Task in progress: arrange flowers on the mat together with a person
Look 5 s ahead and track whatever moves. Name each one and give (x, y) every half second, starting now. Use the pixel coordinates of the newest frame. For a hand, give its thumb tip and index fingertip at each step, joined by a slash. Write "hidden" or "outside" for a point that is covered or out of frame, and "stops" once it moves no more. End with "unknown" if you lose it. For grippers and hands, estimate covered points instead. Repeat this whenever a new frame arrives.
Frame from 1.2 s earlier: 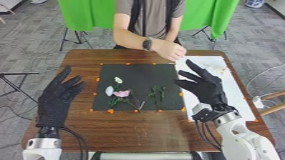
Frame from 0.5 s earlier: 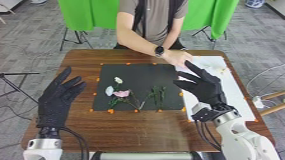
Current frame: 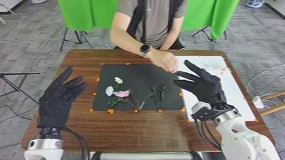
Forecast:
small blue-grey flower: (174, 71) (148, 85) (142, 88) stops
white flower with yellow centre: (222, 70) (222, 70) (222, 70) (222, 70) (222, 70) (222, 70) (222, 70) (222, 71) (220, 73) (217, 76) (199, 76)
right robot hand: (185, 61)/(178, 73) (185, 62)/(177, 73) (185, 62)/(177, 73) (190, 62)/(183, 74) (202, 63)/(195, 73) (217, 65)/(209, 73) (226, 66)/(219, 74) (225, 68)/(220, 77) (221, 69)/(217, 78) (219, 71)/(216, 78) (202, 70)/(199, 76)
human hand with wristwatch on the left: (176, 67)/(174, 72) (150, 81)/(145, 86) (140, 71)/(137, 76) (141, 51)/(138, 55) outside outside outside outside outside outside outside

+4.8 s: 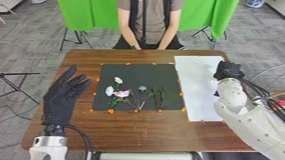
white flower with yellow centre: (216, 78) (175, 73) (157, 83) (159, 85) stops
pale blue flower: (207, 66) (207, 66) (207, 66) (207, 66) (207, 66) (207, 66) (207, 66) (207, 66) (207, 66) (184, 82) (171, 95)
left robot hand: (74, 65)/(85, 76) (74, 65)/(85, 76) (74, 65)/(85, 76) (75, 65)/(85, 76) (75, 66)/(85, 76) (74, 67)/(85, 77) (69, 67)/(80, 77) (64, 66)/(75, 76) (66, 64)/(77, 75) (68, 64)/(79, 75) (69, 66)/(80, 76)
right robot hand: (218, 72)/(215, 78) (177, 67)/(175, 72) (158, 76)/(157, 81) (161, 79)/(158, 84) (161, 79)/(156, 83) (169, 64)/(172, 74) (195, 63)/(192, 73) (194, 71)/(187, 83) (188, 70)/(180, 82) (184, 70)/(177, 82) (182, 70)/(175, 83)
human hand with wristwatch on the left: outside outside outside outside outside outside outside (151, 40)/(151, 45) (198, 57)/(199, 63) (187, 75)/(184, 83) (170, 72)/(168, 81)

